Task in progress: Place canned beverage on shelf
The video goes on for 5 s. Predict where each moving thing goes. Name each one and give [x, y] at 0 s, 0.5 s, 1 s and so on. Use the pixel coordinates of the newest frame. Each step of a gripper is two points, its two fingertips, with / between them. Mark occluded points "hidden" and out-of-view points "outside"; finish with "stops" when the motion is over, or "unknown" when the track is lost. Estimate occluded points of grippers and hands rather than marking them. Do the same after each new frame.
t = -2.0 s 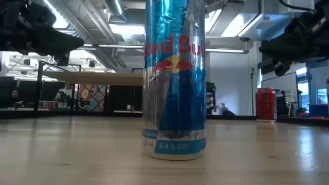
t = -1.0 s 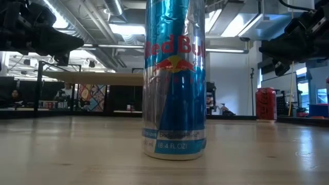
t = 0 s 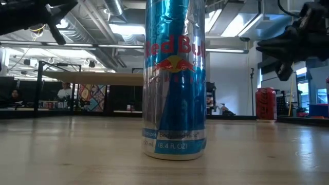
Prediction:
robot's left gripper: [77, 2]/[77, 1] outside outside outside [180, 14]/outside [182, 56]/[189, 46] [183, 76]/[190, 67] [183, 77]/[185, 72] [182, 83]/[185, 79] [181, 83]/[185, 78] [183, 83]/[188, 80]
robot's right gripper: [256, 48]/[256, 51] [254, 36]/[254, 39] [255, 33]/[254, 36] [256, 32]/[255, 35] [256, 33]/[255, 36] [255, 38]/[254, 41] [255, 40]/[254, 43] [254, 44]/[254, 46] stops

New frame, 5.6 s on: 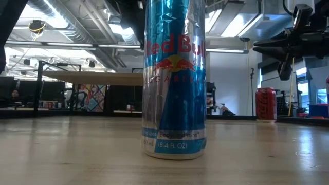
red Fanta can: hidden hidden hidden [114, 29] [93, 40] [87, 55] [86, 61] stops
robot's left gripper: [177, 90]/[185, 86] [175, 67]/[183, 61] [147, 28]/[155, 20] [107, 23]/[117, 19] [90, 36]/[101, 35] [83, 55]/[94, 55] [83, 57]/[95, 57] [83, 51]/[96, 51] [119, 22]/[128, 12] [145, 10]/outside [146, 10]/outside
robot's right gripper: [253, 48]/[253, 50] [253, 49]/[253, 51] [253, 49]/[253, 52] [253, 50]/[253, 53] [253, 50]/[253, 53] [253, 50]/[253, 53] [253, 51]/[252, 54] [253, 51]/[252, 54] [254, 39]/[254, 41] [263, 17]/[262, 20] [278, 18]/[278, 21]

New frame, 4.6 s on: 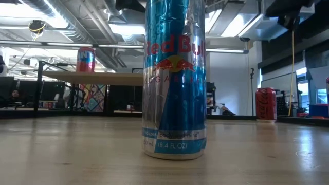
red Fanta can: [328, 101] [328, 101] [328, 101] [328, 101] [328, 101] [328, 100] [328, 98] [291, 94] [253, 91] [222, 89] [217, 97]
robot's left gripper: [146, 11]/outside [147, 10]/outside [146, 11]/outside [146, 11]/outside [146, 11]/outside [146, 11]/outside [145, 11]/outside [146, 11]/outside [141, 11]/outside [118, 38]/[113, 20] [116, 38]/[108, 20]
robot's right gripper: [268, 16]/[268, 18] [290, 25]/[289, 29] [312, 28]/[314, 43] [328, 45]/outside outside outside outside [326, 71]/[323, 77] [270, 67]/[260, 73] [233, 75]/[224, 80] [231, 77]/[222, 83]

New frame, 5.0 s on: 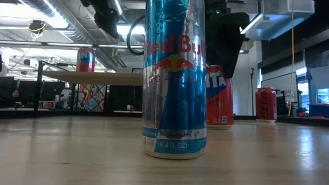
red Fanta can: [217, 97] [217, 97] [217, 97] [217, 97] [217, 97] [216, 96] [172, 74] [122, 50] [82, 35] [75, 49] [72, 55]
robot's left gripper: [117, 38]/[109, 19] [145, 19]/outside [191, 35]/[200, 11] [209, 59]/[220, 44] [213, 73]/[225, 61] [212, 85]/[224, 77] [186, 37]/[199, 22] [113, 18]/[124, 10] [79, 29]/[90, 27] [73, 46]/[84, 45] [72, 48]/[86, 47]
robot's right gripper: [232, 77]/[222, 82] [256, 21]/[242, 34] outside/[286, 21] [307, 7]/[289, 29] [305, 9]/[288, 30] [305, 9]/[288, 30] [305, 9]/[288, 30] [299, 10]/[284, 29] [290, 12]/[278, 28] [280, 9]/[272, 25] [280, 7]/[272, 24]

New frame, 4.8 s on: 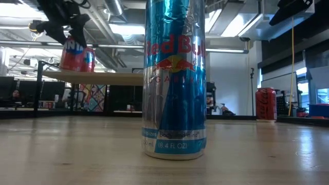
red Coca-Cola can: [266, 105] [266, 105] [266, 105] [266, 105] [266, 105] [266, 105] [266, 105] [266, 105] [265, 104] [249, 101] [211, 77]
robot's left gripper: [72, 49]/[83, 47] [73, 41]/[87, 38] [104, 10]/outside outside outside outside outside outside outside outside outside
robot's right gripper: [280, 8]/[272, 24] [280, 7]/[272, 24] [287, 7]/[276, 25] [293, 4]/[279, 25] [256, 20]/[261, 31] [247, 50]/[259, 54] [251, 77]/[265, 76] [255, 91]/[270, 87] [255, 95]/[269, 92] [245, 90]/[252, 90] [204, 56]/[207, 62]

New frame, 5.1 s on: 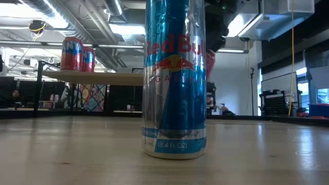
red Coca-Cola can: [203, 71] hidden hidden hidden hidden hidden hidden hidden hidden hidden [119, 36]
robot's left gripper: outside outside outside outside [157, 3]/outside [179, 53]/[190, 44] [180, 77]/[192, 71] [181, 84]/[191, 80] [181, 62]/[188, 56] [149, 8]/outside [118, 32]/[121, 27]
robot's right gripper: [200, 53]/[202, 60] [185, 67]/[185, 71] [182, 76]/[182, 80] [185, 42]/[185, 51] [226, 4]/[222, 15] [247, 9]/[242, 21] [249, 9]/[243, 22] [248, 9]/[242, 21] [247, 8]/[242, 21] [236, 7]/[233, 19] [209, 13]/[210, 25]

